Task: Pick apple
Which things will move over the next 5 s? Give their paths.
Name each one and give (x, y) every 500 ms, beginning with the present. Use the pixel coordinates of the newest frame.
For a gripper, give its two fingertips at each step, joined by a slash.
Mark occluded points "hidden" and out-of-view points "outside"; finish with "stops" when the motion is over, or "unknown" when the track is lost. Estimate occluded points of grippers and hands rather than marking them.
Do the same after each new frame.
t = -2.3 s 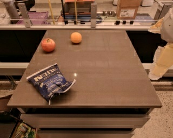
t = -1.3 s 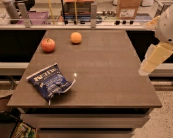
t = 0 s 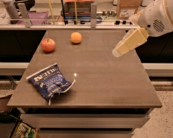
robot gripper: (114, 54)/(129, 18) (98, 53)/(117, 20) (82, 51)/(105, 23) (78, 51)/(100, 24) (74, 51)/(95, 25) (69, 52)/(89, 27) (65, 51)/(84, 27) (61, 51)/(80, 28) (56, 52)/(74, 29) (52, 52)/(69, 31) (48, 53)/(66, 32)

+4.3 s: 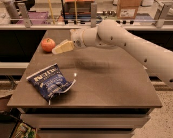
robot gripper: (53, 52)/(71, 31) (50, 53)/(67, 32) (46, 54)/(63, 33) (44, 54)/(60, 34) (43, 53)/(59, 34) (43, 52)/(57, 34) (42, 51)/(54, 36) (42, 49)/(49, 39) (42, 49)/(49, 39) stops

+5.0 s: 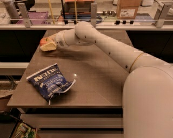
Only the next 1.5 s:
red apple: (47, 44) (48, 40) (48, 36) (48, 33)
robot gripper: (41, 49)/(48, 38) (42, 45)/(49, 34) (43, 42)/(49, 30) (44, 40)/(50, 27)

